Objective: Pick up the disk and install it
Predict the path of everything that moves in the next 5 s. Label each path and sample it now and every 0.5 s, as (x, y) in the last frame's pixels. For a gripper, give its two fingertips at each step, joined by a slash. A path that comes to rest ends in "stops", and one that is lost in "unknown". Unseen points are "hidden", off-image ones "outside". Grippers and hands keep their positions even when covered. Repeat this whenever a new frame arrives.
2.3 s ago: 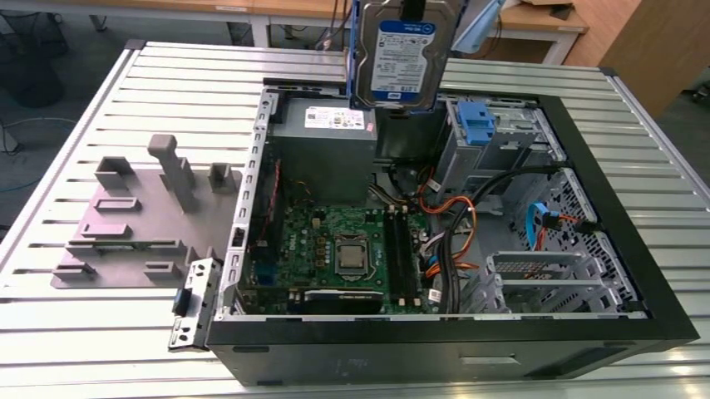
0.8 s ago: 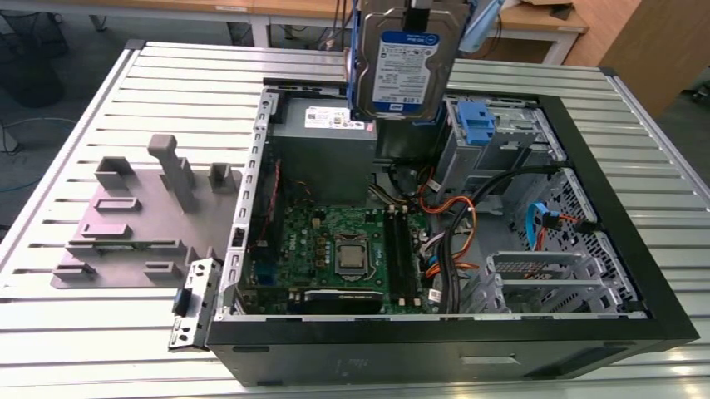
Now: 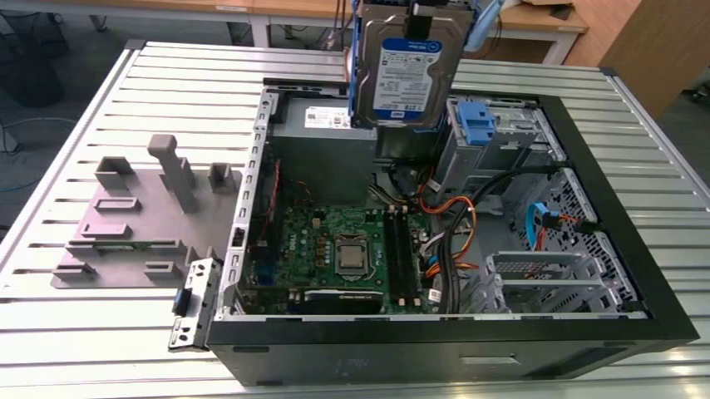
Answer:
hard disk in blue caddy: (409, 68) (410, 72) (411, 77) (412, 82) (413, 88) (415, 93) (416, 99) (418, 105) (419, 111) (421, 118) (422, 124)
gripper: (415, 24)/(417, 38) (416, 28)/(419, 42) (417, 33)/(420, 47) (419, 38)/(421, 53) (420, 42)/(423, 58) (422, 47)/(425, 63) (423, 53)/(426, 69) (425, 58)/(428, 75) (426, 64)/(430, 82) (428, 70)/(432, 88) (430, 76)/(434, 95)

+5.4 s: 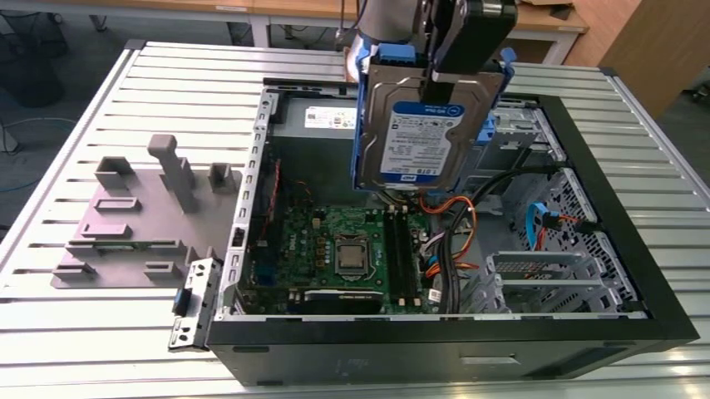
hard disk in blue caddy: (424, 130) (426, 135) (428, 141) (429, 147) (430, 152) (432, 157) (433, 162) (434, 167) (435, 169) (436, 175) (437, 181)
gripper: (431, 81)/(435, 100) (433, 87)/(437, 106) (435, 92)/(438, 112) (436, 98)/(440, 119) (438, 104)/(442, 126) (440, 111)/(444, 133) (441, 114)/(445, 137) (442, 115)/(446, 137) (442, 117)/(446, 140) (444, 122)/(448, 146) (445, 128)/(449, 152)

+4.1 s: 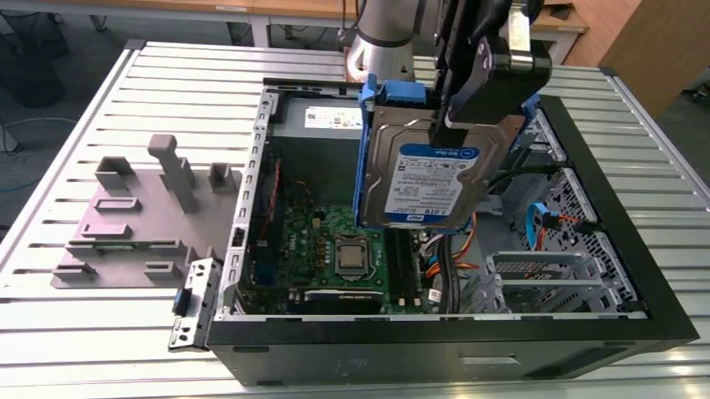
hard disk in blue caddy: (435, 170) (436, 176) (437, 182) (438, 186) (439, 191) (440, 196) (444, 196) (451, 196) (467, 196) (481, 196) (498, 197)
gripper: (443, 118)/(447, 141) (444, 123)/(448, 147) (445, 130)/(450, 154) (447, 138)/(452, 164) (448, 142)/(453, 169) (448, 143)/(453, 169) (450, 143)/(455, 169) (459, 143)/(464, 169) (474, 143)/(481, 169) (491, 144)/(498, 170) (509, 144)/(517, 170)

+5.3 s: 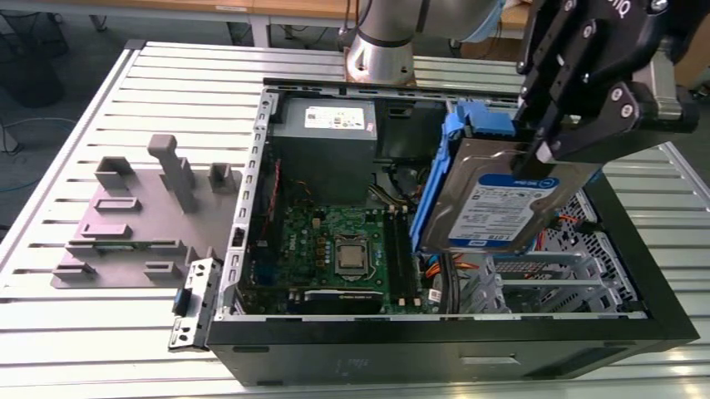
hard disk in blue caddy: (508, 197) (524, 198) (539, 199) (554, 199) (569, 200) (582, 201) (593, 204) (603, 207) (611, 210) (612, 213) (613, 217)
gripper: (520, 144)/(529, 170) (537, 145)/(547, 171) (553, 146)/(563, 171) (568, 146)/(579, 172) (586, 147)/(599, 173) (599, 150)/(612, 175) (607, 154)/(620, 179) (621, 157)/(634, 182) (630, 160)/(644, 185) (633, 166)/(647, 190) (633, 169)/(648, 195)

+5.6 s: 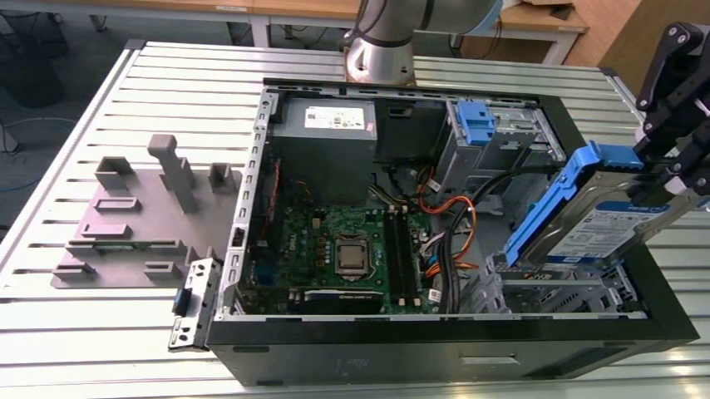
hard disk in blue caddy: (614, 221) (612, 221) (610, 222) (608, 223) (607, 224) (606, 225) (605, 225) (605, 227) stops
gripper: (630, 172)/(645, 197) (629, 172)/(644, 197) (627, 173)/(641, 198) (626, 173)/(640, 198) (624, 176)/(637, 201) (623, 177)/(637, 202) (623, 177)/(637, 202) stops

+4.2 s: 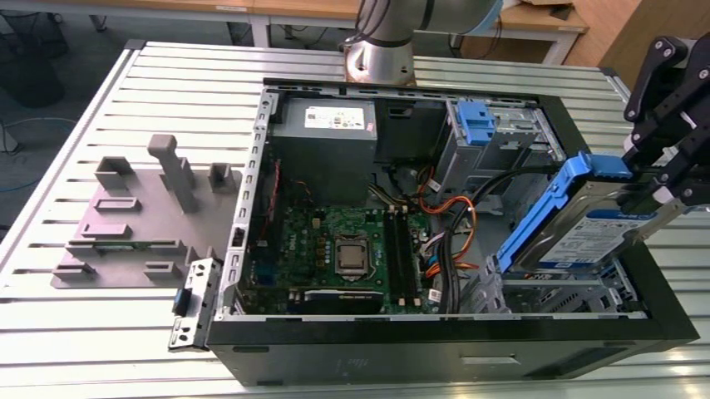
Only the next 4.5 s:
hard disk in blue caddy: (603, 228) (603, 229) (601, 231) (598, 234) (591, 241) (586, 246) (581, 252) (577, 256) (573, 261) (570, 265)
gripper: (620, 180)/(634, 205) (619, 181)/(633, 206) (618, 182)/(632, 207) (613, 188)/(626, 212) (607, 194)/(619, 219) (601, 201)/(613, 225) (595, 207)/(606, 231) (589, 213)/(600, 237) (583, 219)/(594, 242) (578, 225)/(588, 248)

